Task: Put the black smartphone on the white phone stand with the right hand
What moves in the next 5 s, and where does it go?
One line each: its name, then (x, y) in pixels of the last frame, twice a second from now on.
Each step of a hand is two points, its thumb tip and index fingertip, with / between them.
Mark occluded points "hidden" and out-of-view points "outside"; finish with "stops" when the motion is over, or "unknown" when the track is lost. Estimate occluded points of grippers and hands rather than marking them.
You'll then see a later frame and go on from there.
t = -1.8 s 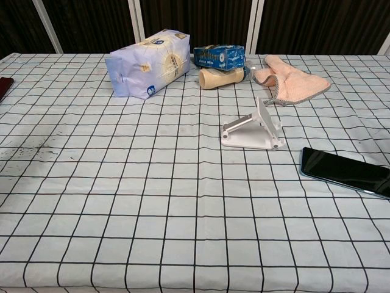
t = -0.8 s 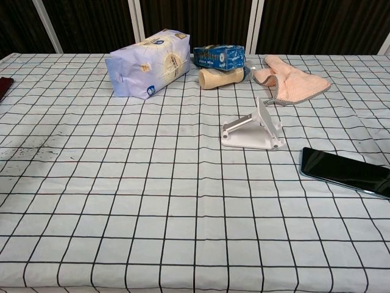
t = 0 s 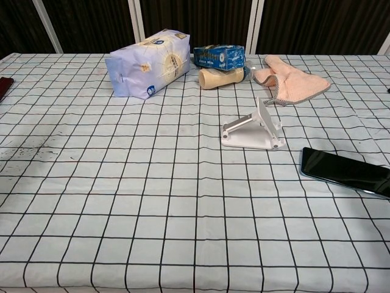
black smartphone: (352, 174) (352, 174) (352, 174) (352, 174) (352, 174) (352, 174) (355, 178) (359, 183) (348, 160) (328, 127) (312, 94)
five-fingered robot hand: outside outside (355, 190)/(341, 132) (348, 194)/(339, 143) (344, 193)/(336, 150) (342, 194)/(336, 153) (346, 197)/(339, 158) (350, 200)/(342, 163) (341, 177)/(338, 142) (321, 140)/(324, 111) (305, 104)/(308, 80)

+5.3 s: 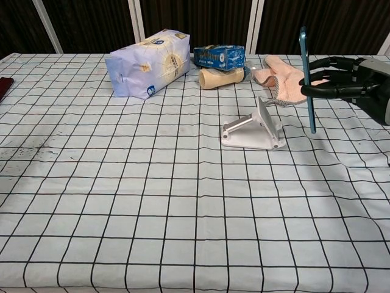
black smartphone: (308, 82) (298, 82) (286, 86) (283, 87) (273, 89) (271, 95) (269, 97) (269, 100) (269, 99) (267, 101) (264, 104)
five-fingered robot hand: (302, 90)/(304, 68) (293, 90)/(294, 68) (281, 96)/(282, 73) (277, 99)/(278, 73) (267, 99)/(269, 73) (265, 107)/(266, 80) (264, 110)/(265, 82) (264, 114)/(264, 84) (263, 114)/(264, 83) (262, 117)/(261, 86) (259, 120)/(259, 89)

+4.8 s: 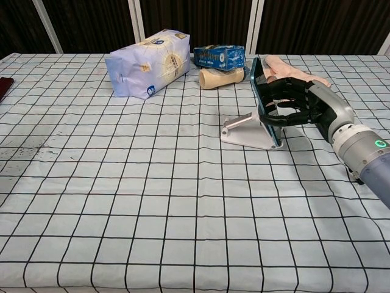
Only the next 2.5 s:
five-fingered robot hand: (260, 118)/(260, 88) (257, 122)/(259, 90) (258, 122)/(277, 71) (319, 102)/(345, 52) (356, 90)/(386, 40) outside

